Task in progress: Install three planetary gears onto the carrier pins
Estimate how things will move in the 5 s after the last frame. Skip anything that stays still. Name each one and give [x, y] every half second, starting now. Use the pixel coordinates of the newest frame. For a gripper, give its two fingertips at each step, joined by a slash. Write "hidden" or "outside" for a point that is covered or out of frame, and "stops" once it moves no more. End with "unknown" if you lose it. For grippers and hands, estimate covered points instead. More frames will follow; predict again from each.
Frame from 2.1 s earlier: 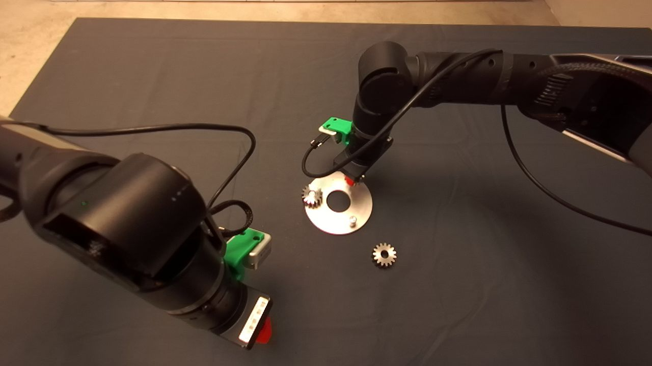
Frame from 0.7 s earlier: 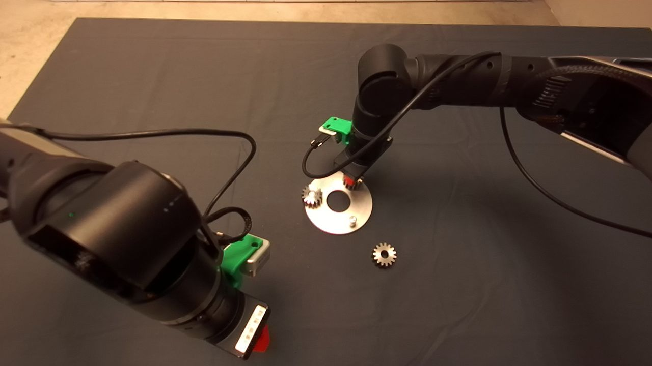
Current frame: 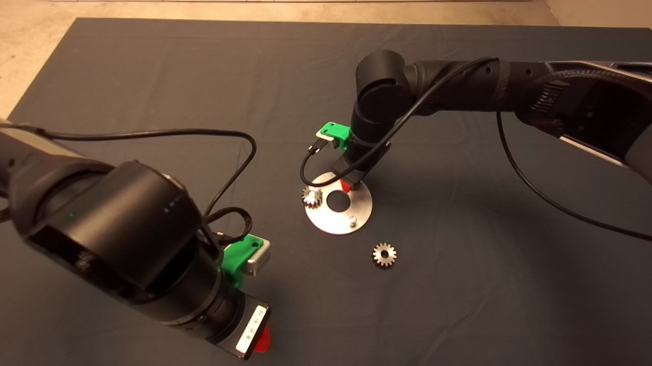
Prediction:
robot's left gripper: [214, 327]/[259, 346] [234, 332]/[279, 356] stops
robot's right gripper: [347, 189]/[363, 172] [366, 219]/[381, 199] [386, 240]/[399, 217] [391, 252]/[401, 226] [393, 269]/[398, 240] [388, 264]/[389, 235] [389, 259]/[389, 230] [392, 272]/[391, 242] [389, 272]/[388, 242] [384, 269]/[384, 239] [383, 267]/[383, 238]

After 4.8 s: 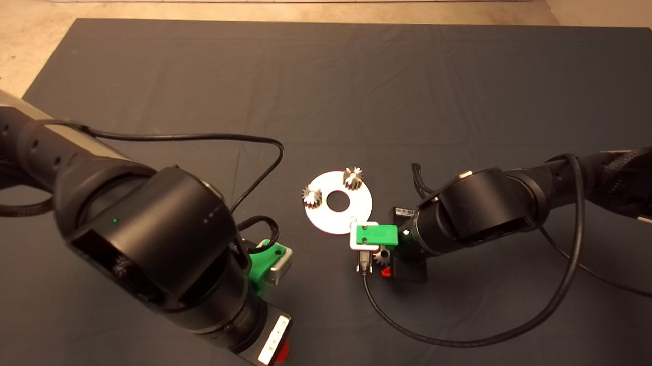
small silver gear: [384, 255] [384, 255] [384, 255] [384, 255] [384, 255] [384, 255] [384, 254] [384, 252] [386, 228] [384, 217] [369, 214]
robot's left gripper: [231, 333]/[277, 356] [231, 333]/[277, 356] [231, 333]/[277, 356] [231, 334]/[277, 356] [231, 335]/[277, 357] [231, 337]/[277, 359] [230, 339]/[276, 362] [230, 340]/[276, 361] [227, 345]/outside stops
robot's right gripper: [383, 268]/[383, 239] [382, 267]/[382, 238] [381, 264]/[382, 236] [381, 265]/[381, 237] [380, 270]/[380, 243] [379, 266]/[380, 245] [379, 264]/[379, 245] [379, 264]/[379, 245] [383, 235]/[385, 217] [385, 235]/[388, 217] [366, 226]/[370, 208]

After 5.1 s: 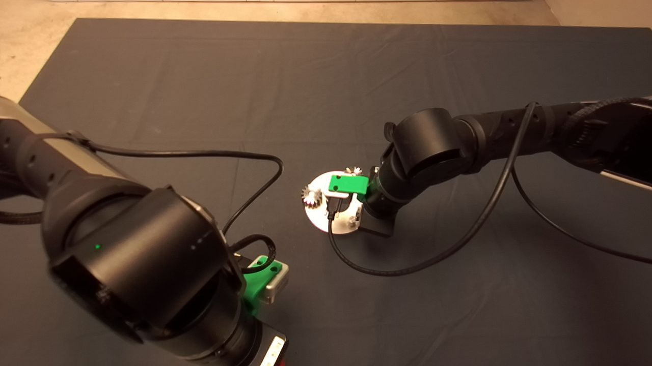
robot's left gripper: [226, 353]/outside [225, 357]/outside [224, 361]/outside [223, 362]/outside [223, 362]/outside stops
robot's right gripper: [363, 225]/[367, 208] [357, 228]/[361, 212] [356, 228]/[360, 211] [356, 228]/[360, 211] [356, 228]/[360, 212] [356, 228]/[360, 211] [353, 227]/[358, 211] [351, 227]/[355, 210] stops

